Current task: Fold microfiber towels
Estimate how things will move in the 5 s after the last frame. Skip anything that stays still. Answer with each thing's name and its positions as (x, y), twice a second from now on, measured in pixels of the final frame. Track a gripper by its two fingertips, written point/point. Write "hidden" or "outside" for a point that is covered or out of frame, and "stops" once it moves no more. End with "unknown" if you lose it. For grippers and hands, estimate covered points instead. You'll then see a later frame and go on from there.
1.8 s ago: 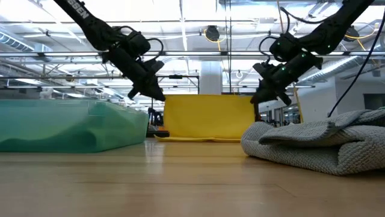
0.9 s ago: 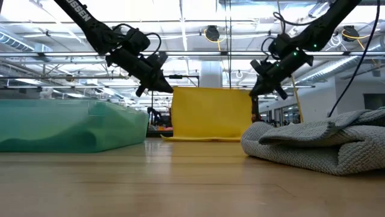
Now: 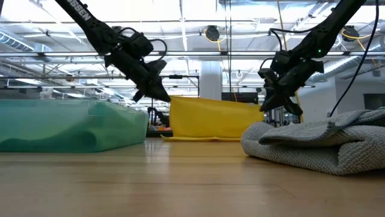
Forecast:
yellow microfiber towel: (214, 121) (217, 124) (218, 131) (217, 133) (215, 136) (215, 136) (215, 136) (215, 136) (215, 136) (215, 136) (220, 136)
robot's left gripper: (170, 101)/(170, 101) (169, 110)/(169, 110) (169, 125)/(169, 125) (167, 128)/(167, 128) (167, 126)/(171, 119) (167, 105)/(170, 100) (167, 104)/(171, 100) (177, 97)/(181, 91) (179, 90)/(185, 84) (181, 88)/(187, 82) (190, 78)/(196, 71)
robot's right gripper: (262, 113)/(262, 113) (274, 125)/(274, 125) (280, 134)/(280, 134) (279, 136)/(280, 137) (275, 133)/(281, 138) (266, 125)/(272, 132) (253, 102)/(259, 108) (248, 122)/(261, 132) (254, 127)/(264, 134) (258, 136)/(263, 139) (273, 136)/(273, 136)

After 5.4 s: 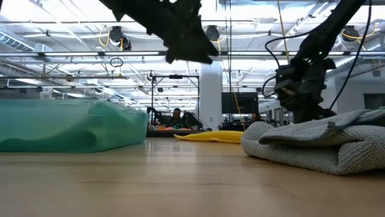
yellow microfiber towel: (233, 137) (241, 137) (242, 138) (242, 138) (243, 138) (245, 136) (253, 128) (254, 127) stops
robot's left gripper: (212, 61)/(217, 54) (239, 107)/(238, 112) (254, 121)/(247, 132) (260, 136)/(252, 149) (253, 157)/(249, 163) (259, 148)/(259, 148) (267, 101)/(267, 101) (265, 98)/(265, 98) (266, 95)/(267, 94) (265, 94)/(274, 95) (258, 101)/(264, 102)
robot's right gripper: (298, 130)/(298, 130) (307, 132)/(307, 132) (302, 127)/(314, 133) (302, 128)/(315, 134) (302, 126)/(315, 133) (306, 96)/(315, 105) (286, 73)/(283, 83) (274, 110)/(270, 112) (265, 118)/(265, 118) (263, 115)/(263, 115) (263, 115)/(263, 115)

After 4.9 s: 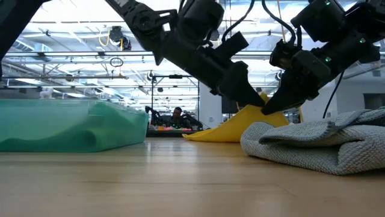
yellow microfiber towel: (255, 125) (255, 125) (255, 125) (255, 125) (258, 122) (260, 117) (259, 116) (258, 117) (261, 115) (268, 109) (276, 104)
robot's left gripper: (255, 101)/(263, 103) (264, 95)/(267, 94) (264, 98)/(266, 98) (265, 105)/(265, 105) (269, 102)/(269, 101) (262, 76)/(262, 76) (256, 80)/(256, 80) (254, 82)/(254, 82) (252, 86)/(252, 86) (235, 76)/(236, 76) (237, 59)/(237, 59)
robot's right gripper: (263, 115)/(263, 115) (264, 115)/(264, 115) (264, 115)/(264, 115) (265, 116)/(265, 116) (275, 112)/(274, 116) (321, 100)/(314, 106) (323, 112)/(313, 118) (326, 139)/(321, 140) (326, 143)/(324, 143) (326, 113)/(326, 113) (350, 57)/(350, 57)

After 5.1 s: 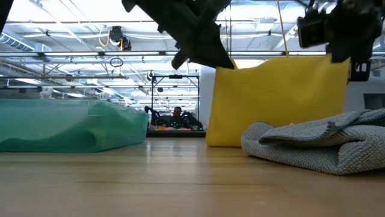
yellow microfiber towel: (277, 102) (257, 110) (255, 115) (253, 117) (251, 120) (247, 128) (247, 130) (246, 136) stops
robot's left gripper: (232, 67)/(232, 67) (211, 79)/(211, 79) (212, 73)/(213, 73) (215, 88)/(215, 88) (219, 88)/(219, 88) (217, 110)/(218, 109) (221, 118)/(221, 118) (220, 127)/(221, 126) (210, 113)/(218, 110) (228, 83)/(233, 77) (232, 52)/(233, 50)
robot's right gripper: (339, 63)/(339, 63) (306, 86)/(306, 86) (310, 110)/(310, 110) (299, 114)/(299, 114) (300, 113)/(300, 113) (293, 129)/(293, 129) (295, 131)/(295, 131) (291, 131)/(292, 132) (282, 108)/(285, 114) (274, 106)/(275, 111) (265, 99)/(265, 99)

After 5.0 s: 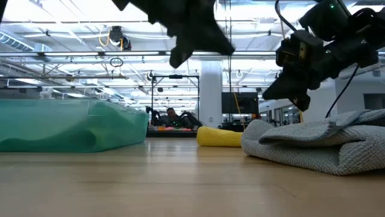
robot's left gripper: (232, 52)/(233, 50) (234, 125)/(235, 124) (219, 142)/(221, 142) (210, 105)/(212, 104) (197, 115)/(208, 109) (189, 138)/(209, 127) (194, 150)/(210, 141) (201, 147)/(204, 146) (204, 140)/(205, 140) (204, 137)/(204, 137) (200, 136)/(201, 136)
robot's right gripper: (265, 99)/(265, 99) (260, 123)/(260, 123) (266, 152)/(266, 152) (274, 118)/(274, 118) (291, 119)/(291, 119) (291, 119)/(290, 120) (290, 119)/(290, 120) (282, 114)/(282, 114) (257, 100)/(260, 106) (232, 113)/(242, 124) (233, 132)/(245, 142)

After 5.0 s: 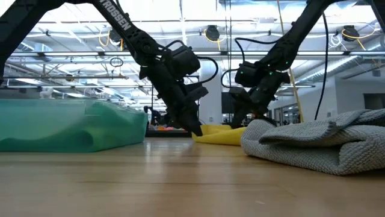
yellow microfiber towel: (239, 136) (237, 136) (239, 133) (255, 122) (251, 115) (256, 119) (259, 114) (255, 113) (258, 117) (262, 121) (266, 120)
robot's left gripper: (200, 136)/(201, 136) (197, 137)/(198, 137) (202, 129)/(202, 129) (227, 99)/(228, 99) (229, 89)/(229, 89) (236, 91)/(236, 91) (242, 86)/(242, 86) (234, 84)/(234, 85) (238, 88)/(238, 88) (241, 99)/(241, 99) (247, 98)/(247, 98)
robot's right gripper: (233, 132)/(245, 142) (228, 133)/(235, 140) (233, 131)/(233, 131) (264, 116)/(264, 116) (264, 99)/(264, 99) (273, 112)/(273, 112) (267, 102)/(267, 102) (269, 99)/(269, 99) (272, 103)/(272, 103) (275, 110)/(276, 110) (280, 112)/(285, 115)

